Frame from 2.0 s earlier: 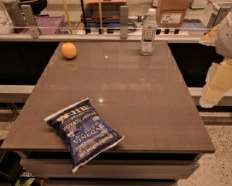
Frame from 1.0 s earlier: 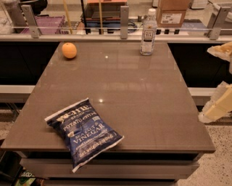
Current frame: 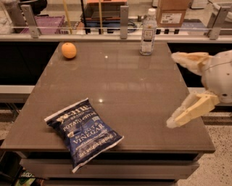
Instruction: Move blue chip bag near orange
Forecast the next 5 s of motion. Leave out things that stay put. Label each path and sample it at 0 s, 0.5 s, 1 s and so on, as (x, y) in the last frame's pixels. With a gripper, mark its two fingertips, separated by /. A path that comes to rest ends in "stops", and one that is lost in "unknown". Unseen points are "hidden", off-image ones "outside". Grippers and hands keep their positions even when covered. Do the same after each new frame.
blue chip bag: (83, 132) (83, 132) (83, 132) (83, 132) (83, 132) (83, 132) (83, 132) (83, 132) (83, 131) (77, 124) (77, 121)
robot gripper: (173, 56)/(169, 124) (153, 63)/(154, 131) (139, 73)/(137, 138) (133, 79)/(124, 141) (126, 84)/(114, 145) (119, 89)/(108, 150) (113, 95)/(104, 156) (109, 101)/(100, 159) (105, 107)/(97, 156) (100, 118)/(94, 138) (98, 122)/(95, 133)

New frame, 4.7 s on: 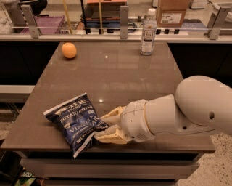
blue chip bag: (76, 122) (77, 120) (79, 117) (83, 111) (87, 98) (91, 84) (96, 68) (102, 56) (103, 53) (102, 51) (100, 48)
robot gripper: (99, 120)/(95, 135) (98, 124)/(95, 132) (99, 121)/(97, 128) (102, 113)/(101, 121) (107, 99)/(105, 106) (110, 84)/(108, 91) (114, 68)/(112, 74) (118, 54)/(116, 60) (119, 50)/(117, 56) (116, 48)/(114, 54) (113, 45)/(112, 50)

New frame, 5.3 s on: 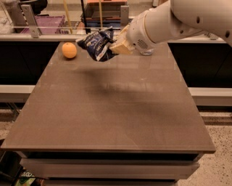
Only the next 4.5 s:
blue chip bag: (98, 45) (94, 45) (91, 46) (90, 48) (97, 49) (103, 49) (104, 46) (101, 46) (99, 47) (98, 47)
robot gripper: (111, 43)/(109, 48) (107, 43)/(105, 48) (102, 45)/(101, 49) (100, 46)/(99, 51) (106, 47)/(104, 52) (110, 47)/(109, 51) (111, 45)/(109, 49) (110, 43)/(108, 47) (108, 44)/(106, 48) (107, 45)/(105, 48)

